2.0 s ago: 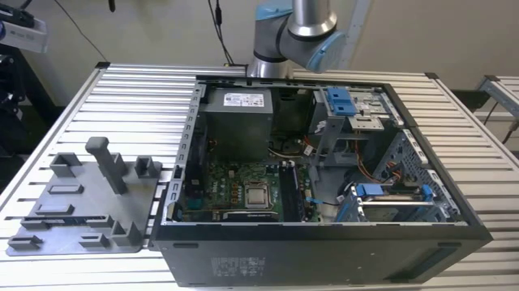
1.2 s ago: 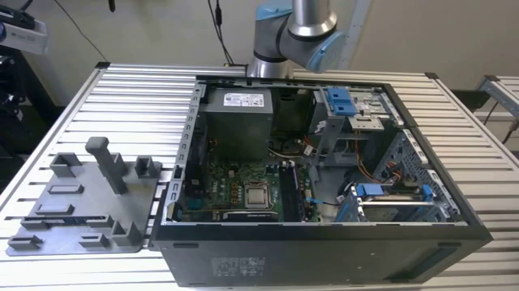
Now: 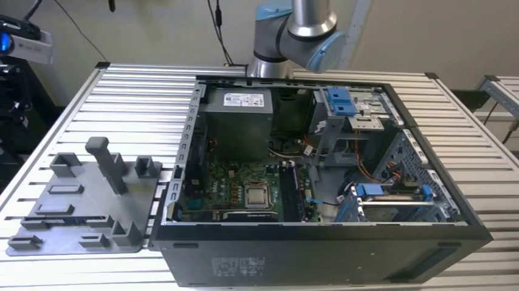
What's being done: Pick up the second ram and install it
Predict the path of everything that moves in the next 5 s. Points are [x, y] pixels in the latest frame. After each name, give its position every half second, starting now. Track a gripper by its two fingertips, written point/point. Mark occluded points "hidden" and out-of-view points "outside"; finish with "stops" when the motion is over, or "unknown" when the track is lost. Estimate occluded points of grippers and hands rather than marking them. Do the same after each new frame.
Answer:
gripper: [23, 148]/[10, 166] [26, 151]/[12, 169] [27, 153]/[14, 171] [29, 155]/[16, 173] [31, 157]/[18, 175] [33, 160]/[21, 177] [35, 162]/[23, 180] [36, 165]/[25, 182] [37, 167]/[26, 185] [38, 170]/[27, 188] [40, 172]/[28, 190]

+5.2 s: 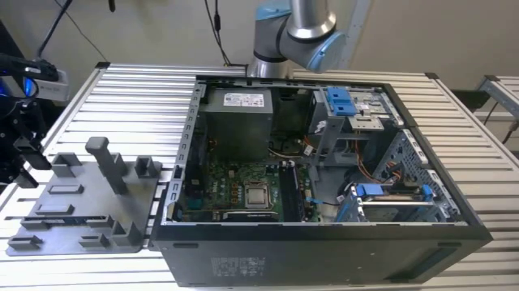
gripper: [40, 173]/[29, 191] [42, 176]/[31, 194] [45, 179]/[34, 198] [48, 182]/[38, 200] [50, 185]/[40, 203] [52, 187]/[43, 205] [54, 190]/[45, 208] [56, 193]/[48, 210] [59, 196]/[50, 213] [61, 199]/[53, 217] [63, 203]/[55, 221]

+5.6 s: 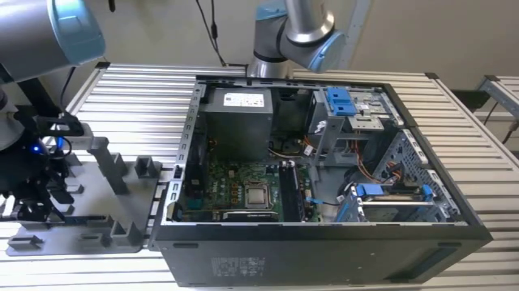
gripper: [65, 207]/[57, 225] [65, 209]/[58, 226] [66, 210]/[59, 227] [66, 212]/[59, 229] [65, 215]/[59, 232] [65, 215]/[59, 233] [65, 215]/[59, 233] [64, 219]/[60, 229] [63, 222]/[61, 227] stops

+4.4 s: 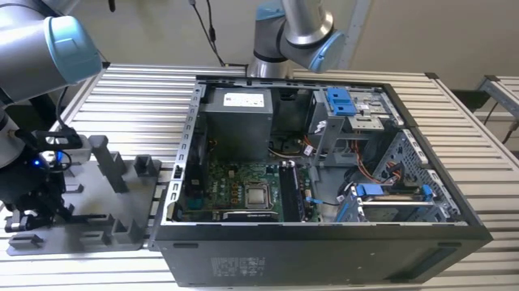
RAM stick: [66, 220] [66, 220] [65, 220] [65, 219] [64, 219] [64, 218] [62, 216] [60, 213] [58, 210] [56, 208] [54, 206]
gripper: [63, 223]/[62, 225] [63, 223]/[62, 225] [63, 223]/[62, 225] [63, 223]/[62, 225] [63, 223]/[62, 225] [62, 222]/[61, 224] [59, 220]/[58, 222] [56, 216]/[55, 218] [53, 213]/[52, 216] [51, 211]/[50, 214] [49, 210]/[48, 212]

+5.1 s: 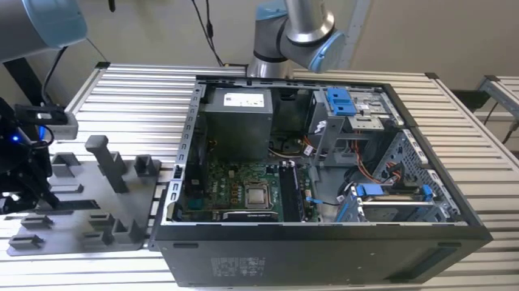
RAM stick: [54, 206] [53, 206] [52, 204] [50, 202] [48, 200] [46, 198] [44, 196] [41, 193] [39, 190] [36, 186] [32, 182]
gripper: [49, 209]/[48, 212] [48, 209]/[47, 211] [47, 208]/[46, 210] [45, 206]/[44, 208] [42, 203]/[41, 205] [40, 201]/[39, 203] [37, 199]/[36, 201] [34, 196]/[33, 198] [31, 193]/[30, 195] [27, 189]/[26, 191] [23, 185]/[22, 188]

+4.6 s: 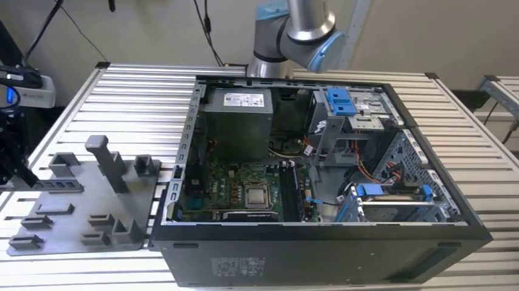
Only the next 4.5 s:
RAM stick: [35, 185] [31, 182] [28, 178] [24, 174] [19, 169] [14, 163] [9, 157] [4, 152] [2, 146] [0, 142]
gripper: [26, 188]/[25, 190] [22, 185]/[21, 187] [19, 181]/[17, 184] [14, 177]/[13, 179] [8, 172]/[7, 174] [2, 166]/[0, 168] outside outside outside outside

